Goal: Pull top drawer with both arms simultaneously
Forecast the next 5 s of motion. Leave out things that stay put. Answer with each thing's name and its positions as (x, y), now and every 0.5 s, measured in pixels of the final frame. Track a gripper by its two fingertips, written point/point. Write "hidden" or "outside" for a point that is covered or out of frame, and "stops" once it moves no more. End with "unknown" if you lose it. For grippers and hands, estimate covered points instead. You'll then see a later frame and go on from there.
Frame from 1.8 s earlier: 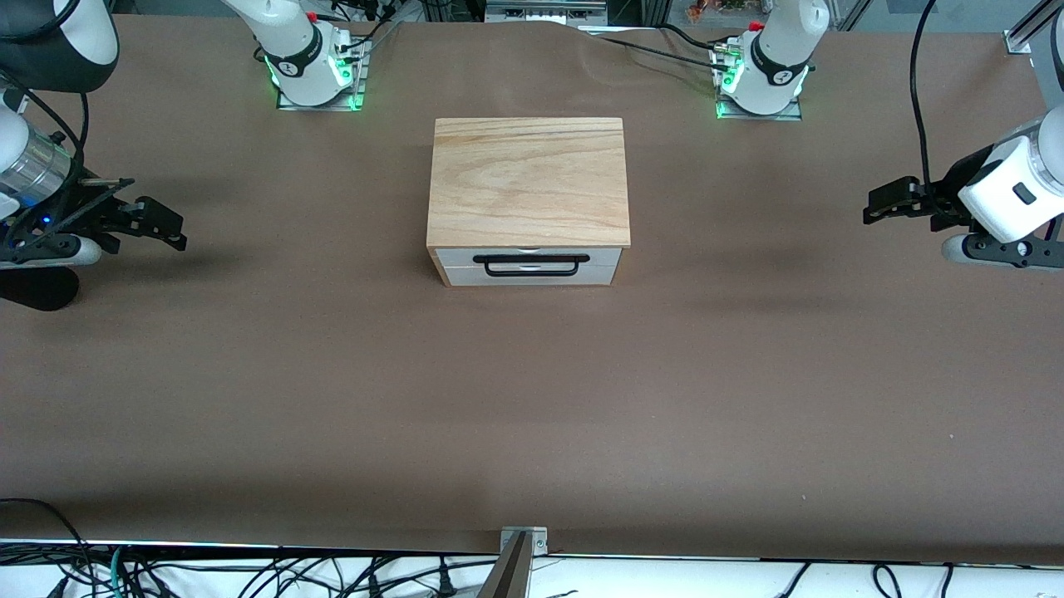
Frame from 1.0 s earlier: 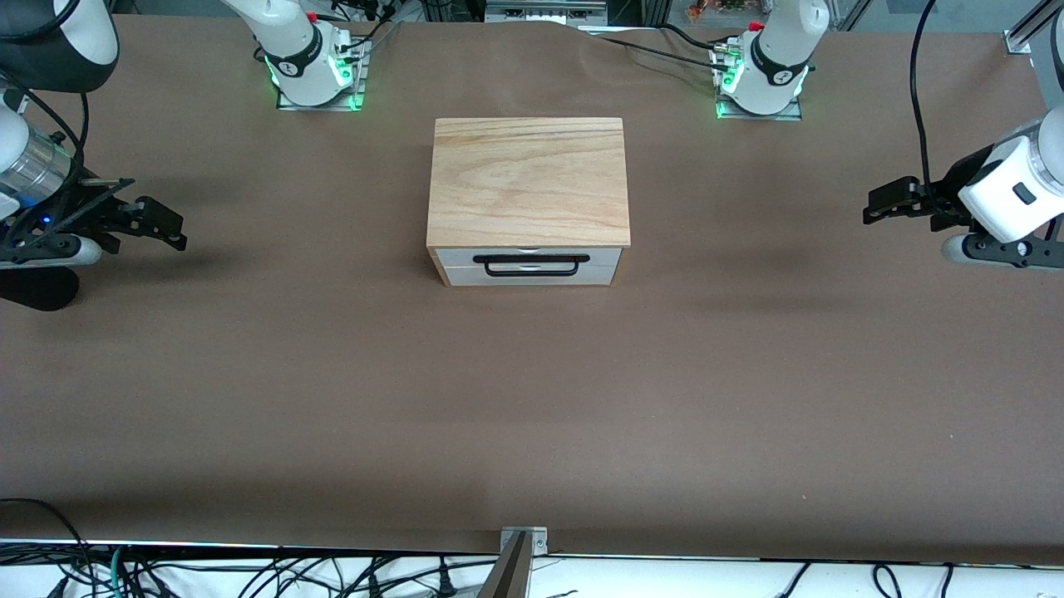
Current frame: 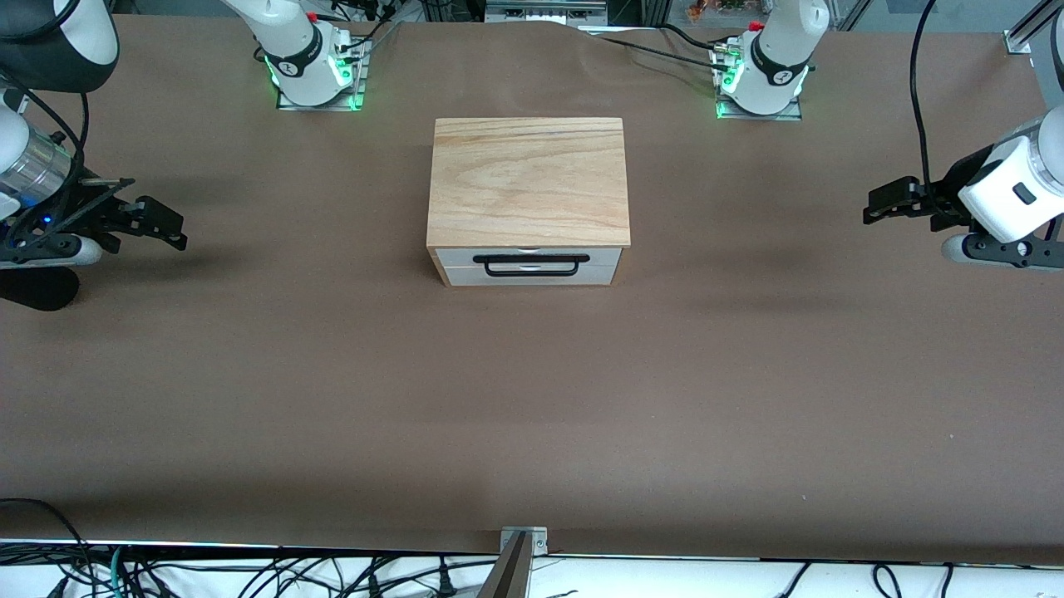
robot's left gripper: (867, 217)/(929, 224) (867, 217)/(928, 224) (862, 217)/(923, 225) (793, 229)/(843, 241) (713, 255)/(744, 269) (660, 287)/(672, 304) (615, 293)/(623, 307) (583, 274)/(588, 290) (562, 267)/(566, 282) stops
robot's right gripper: (120, 247)/(181, 245) (124, 244)/(185, 241) (154, 231)/(213, 225) (225, 233)/(271, 222) (279, 245)/(312, 233) (361, 262)/(381, 241) (429, 276)/(437, 256) (481, 274)/(482, 257) (493, 271)/(494, 259) (500, 269)/(500, 263) (501, 270)/(501, 266)

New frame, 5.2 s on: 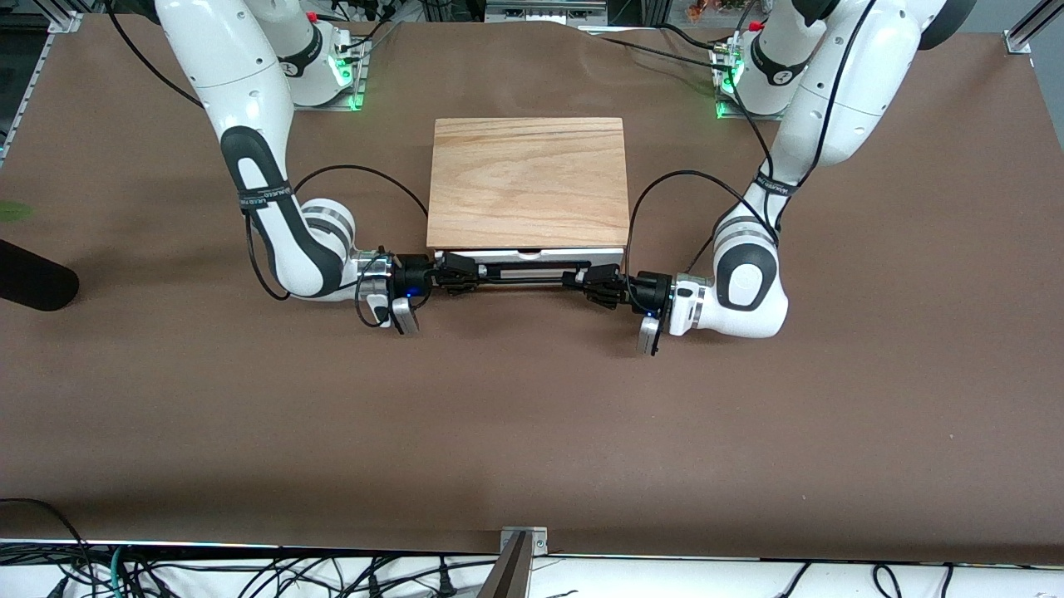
wooden drawer with white front and black handle: (529, 208) (529, 239) (529, 271) (529, 287) stops
robot's left gripper: (562, 277)/(563, 282) (564, 313)/(565, 316) (565, 350)/(565, 353) (562, 361)/(563, 365) (585, 387)/(587, 392) (591, 386)/(598, 396) (625, 381)/(642, 398) (710, 376)/(743, 402) (818, 372)/(869, 402) (910, 341)/(982, 373) (927, 276)/(1000, 289)
robot's right gripper: (501, 275)/(501, 271) (501, 309)/(501, 306) (500, 345)/(500, 342) (498, 354)/(498, 352) (498, 367)/(501, 357) (460, 374)/(471, 356) (380, 371)/(407, 346) (277, 322)/(317, 290) (176, 275)/(228, 243) (155, 228)/(217, 218) (108, 214)/(169, 219)

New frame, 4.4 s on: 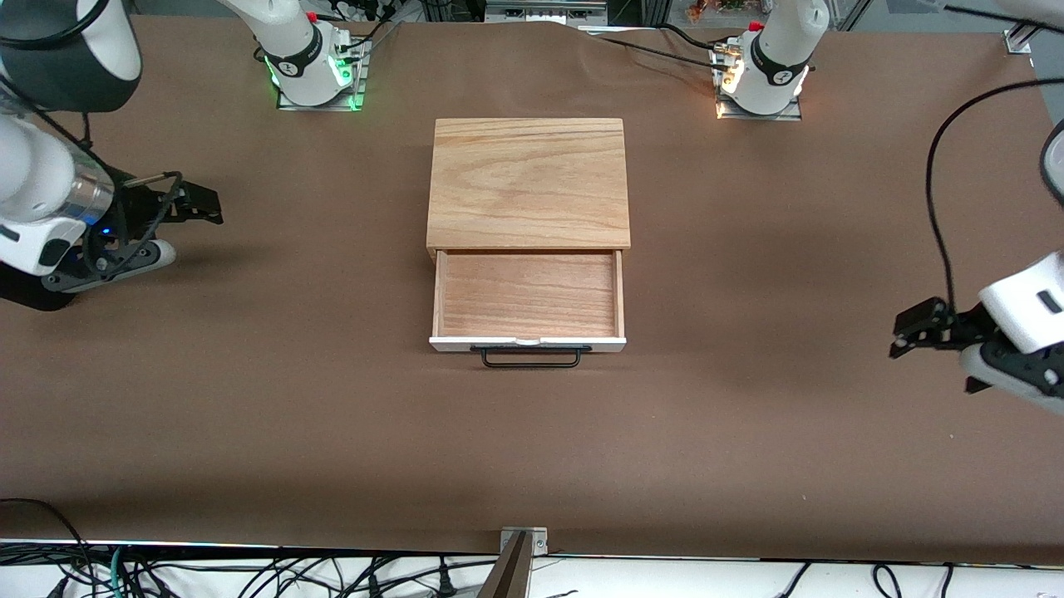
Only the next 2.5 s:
robot's left gripper: (896, 351)/(966, 383) (930, 289)/(1005, 306) (912, 231)/(982, 238) (893, 220)/(959, 227) stops
robot's right gripper: (156, 234)/(216, 218) (114, 217)/(175, 221) (105, 211)/(166, 216) stops

